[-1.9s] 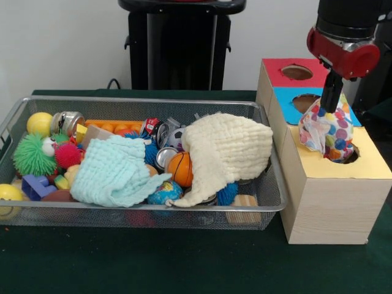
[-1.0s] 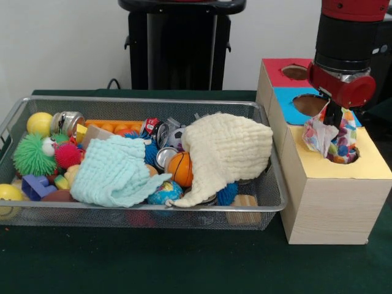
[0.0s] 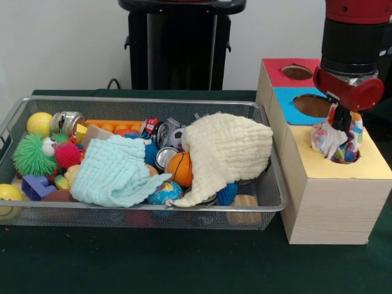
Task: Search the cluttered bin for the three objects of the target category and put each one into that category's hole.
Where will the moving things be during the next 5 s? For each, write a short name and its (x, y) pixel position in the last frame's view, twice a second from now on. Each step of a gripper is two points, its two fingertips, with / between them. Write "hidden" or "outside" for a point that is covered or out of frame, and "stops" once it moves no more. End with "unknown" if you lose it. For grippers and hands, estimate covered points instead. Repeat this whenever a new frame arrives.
polka-dot cloth: (337, 136) (339, 145) (338, 153) (337, 155) (337, 155) (335, 153) (334, 151) stops
gripper: (331, 137)/(331, 137) (336, 151)/(336, 151) (333, 179)/(333, 179) (336, 187)/(336, 187) (335, 187)/(335, 187) (320, 183)/(320, 183) (319, 153)/(319, 153) (332, 126)/(332, 126) (369, 124)/(369, 124) (385, 163)/(385, 163) (375, 185)/(375, 185)

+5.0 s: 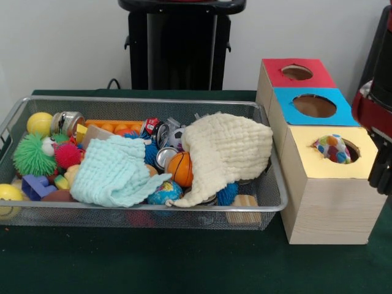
gripper: (373, 186)/(373, 186) (358, 185)/(358, 185) (348, 168)/(348, 168) (332, 152)/(332, 152) (316, 151)/(316, 151) (312, 153)/(312, 153) (326, 148)/(326, 148) (340, 146)/(340, 146) (330, 181)/(330, 181) (333, 189)/(333, 189) (332, 187)/(332, 187)

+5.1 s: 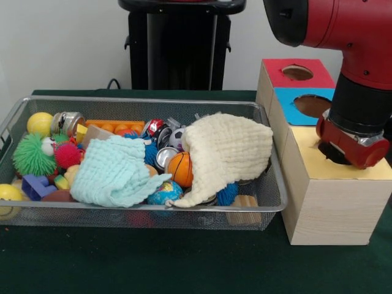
gripper: (330, 186)/(330, 186) (322, 178)/(322, 178) (321, 168)/(321, 168) (325, 163)/(325, 163) (339, 155)/(339, 155) (367, 121)/(367, 121) (387, 110)/(387, 110) (341, 184)/(341, 184) (298, 229)/(298, 229) (321, 216)/(321, 216) (374, 177)/(374, 177)

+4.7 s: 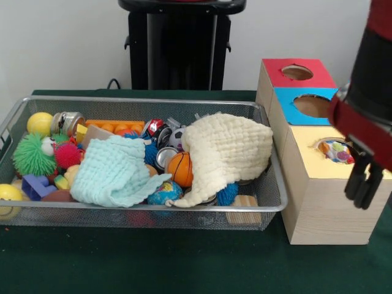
gripper: (343, 202)/(343, 202) (383, 162)/(383, 162) (356, 165)/(356, 165) (314, 176)/(314, 176) (305, 168)/(305, 168) (316, 156)/(316, 156) (328, 147)/(328, 147) (314, 142)/(314, 142) (310, 144)/(310, 144) (324, 144)/(324, 144) (342, 142)/(342, 142)

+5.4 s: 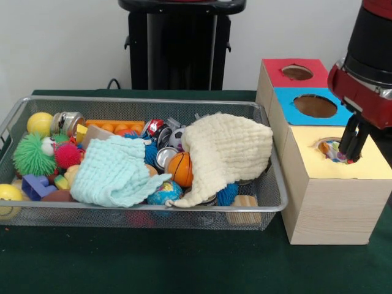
gripper: (343, 150)/(343, 150) (326, 179)/(326, 179) (329, 178)/(329, 178) (336, 166)/(336, 166) (332, 154)/(332, 154) (319, 144)/(319, 144) (320, 148)/(320, 148) (315, 171)/(315, 171) (317, 179)/(317, 179) (318, 180)/(318, 180) (309, 172)/(309, 172)

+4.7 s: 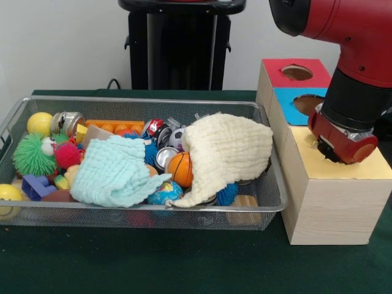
gripper: (317, 179)/(317, 179) (314, 159)/(314, 159) (321, 115)/(321, 115) (322, 106)/(322, 106) (299, 107)/(299, 107) (250, 111)/(250, 111) (217, 122)/(217, 122) (217, 132)/(217, 132) (228, 152)/(220, 133) (238, 163)/(228, 143) (241, 178)/(230, 158)

